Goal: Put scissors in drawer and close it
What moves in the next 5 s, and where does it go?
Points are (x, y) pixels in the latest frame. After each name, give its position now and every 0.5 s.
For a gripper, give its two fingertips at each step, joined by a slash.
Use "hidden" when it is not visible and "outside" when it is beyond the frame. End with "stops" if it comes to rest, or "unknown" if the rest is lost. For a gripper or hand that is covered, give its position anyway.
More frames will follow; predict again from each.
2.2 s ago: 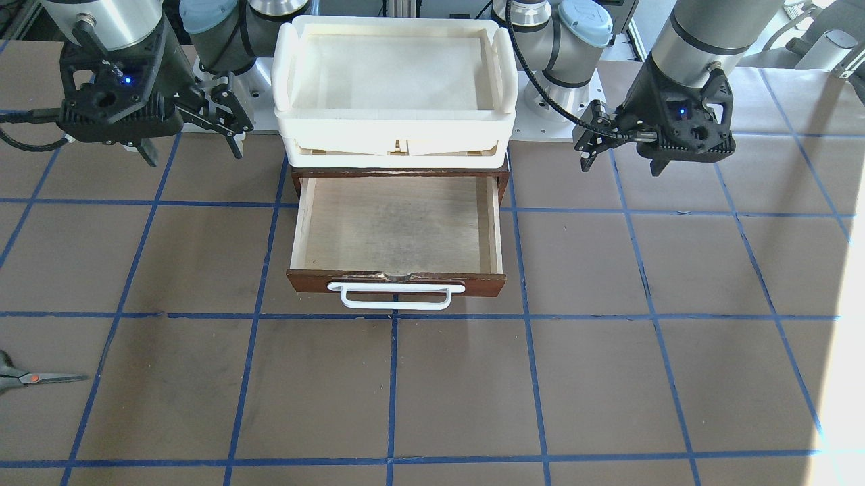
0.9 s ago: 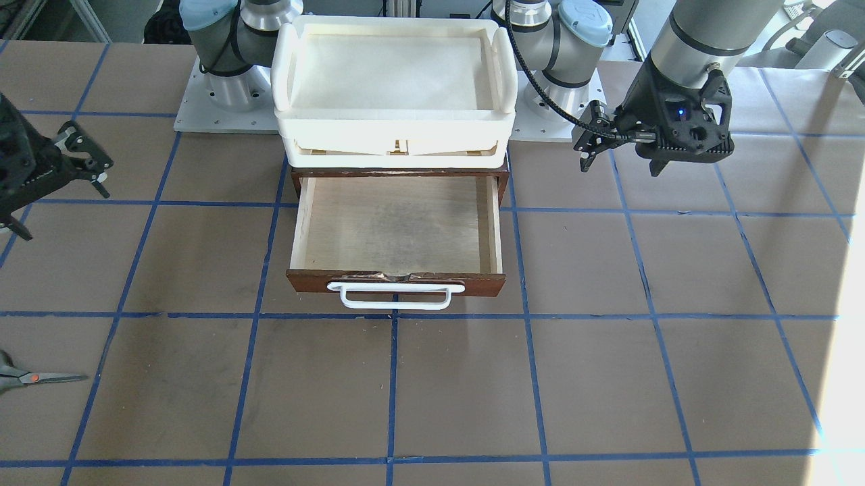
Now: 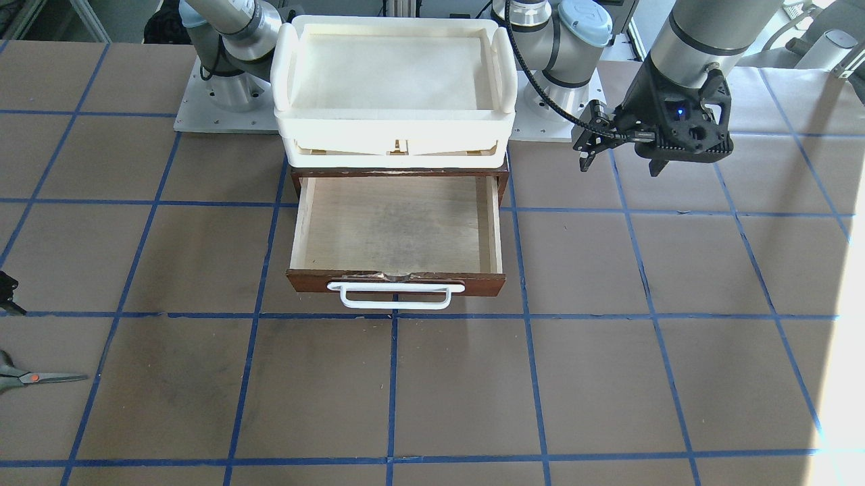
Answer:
scissors with orange-grey handles: (16, 377) (16, 377) (16, 377) (16, 377) (16, 377) (16, 377) (16, 377) (15, 376) (11, 373) (7, 370) (23, 360)
robot's right gripper: (25, 313)/outside (29, 349)/(0, 397) (39, 357)/(16, 401) (39, 357)/(18, 398) (30, 357)/(11, 395) (26, 365)/(11, 393) (29, 364)/(14, 394) (32, 365)/(17, 394) (28, 370)/(18, 389) (14, 371)/(3, 390) (12, 355)/outside

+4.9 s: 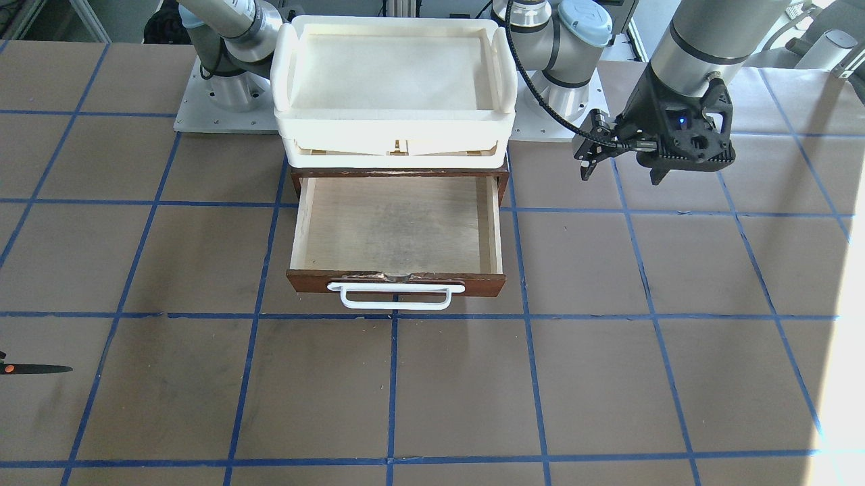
scissors with orange-grey handles: (4, 367) (86, 337) (203, 300) (311, 268) (372, 249) (381, 245) (390, 240) stops
robot's right gripper: (3, 359)/outside (84, 333)/(73, 355) (214, 293)/(208, 314) (329, 260)/(327, 279) (388, 241)/(387, 259) (401, 233)/(399, 250) stops

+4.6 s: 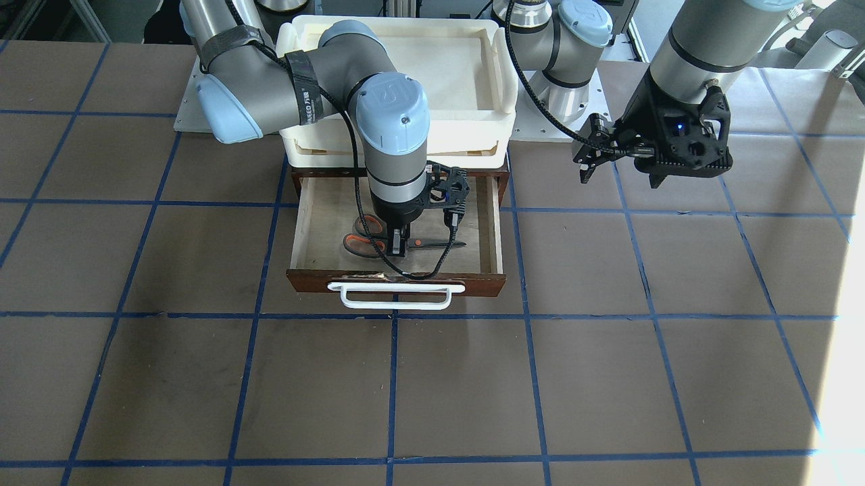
robot's left gripper: (650, 182)/(586, 178) (649, 183)/(585, 179) (649, 184)/(585, 180) (649, 183)/(585, 179) (649, 184)/(585, 180) (650, 188)/(586, 184) (654, 189)/(589, 186) (659, 202)/(594, 199) (653, 218)/(589, 219) (617, 262)/(553, 269) (551, 320)/(491, 332)
robot's right gripper: (404, 235)/(403, 252) (405, 227)/(402, 255) (398, 208)/(390, 257) (325, 196)/(295, 250) (260, 171)/(197, 212) (224, 168)/(146, 181) (223, 167)/(147, 167) stops

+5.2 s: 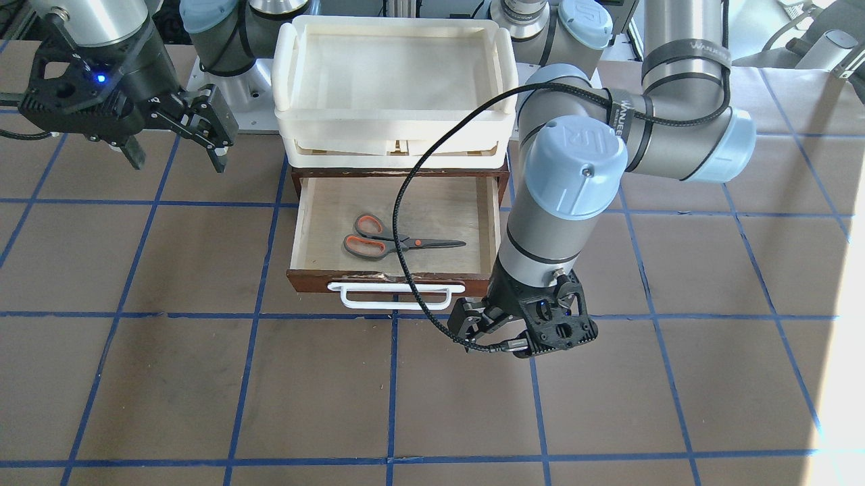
scissors with orange-grey handles: (395, 240) (395, 240) (395, 240) (395, 238) (396, 234) (398, 229) (399, 216) hidden hidden hidden hidden
wooden drawer with white handle: (396, 238) (396, 238) (396, 238) (397, 236) (398, 232) (399, 228) (401, 217) (401, 208) (401, 200) (400, 192) (399, 190)
robot's left gripper: (531, 330)/(472, 344) (486, 347)/(431, 362) (473, 340)/(421, 354) (469, 320)/(417, 333) (468, 301)/(417, 314) (472, 286)/(420, 300) (477, 268)/(426, 282) (478, 250)/(427, 264) (476, 230)/(426, 244) (471, 211)/(421, 225) (467, 203)/(419, 218)

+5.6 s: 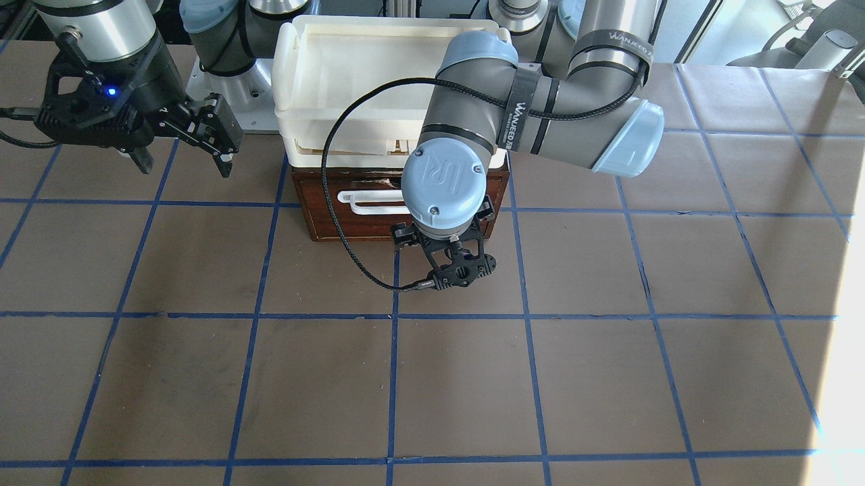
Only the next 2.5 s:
robot's left gripper: (472, 222)/(420, 239) (551, 269)/(490, 282) (642, 260)/(571, 264) (657, 223)/(586, 225) (652, 197)/(586, 199) (655, 194)/(589, 196)

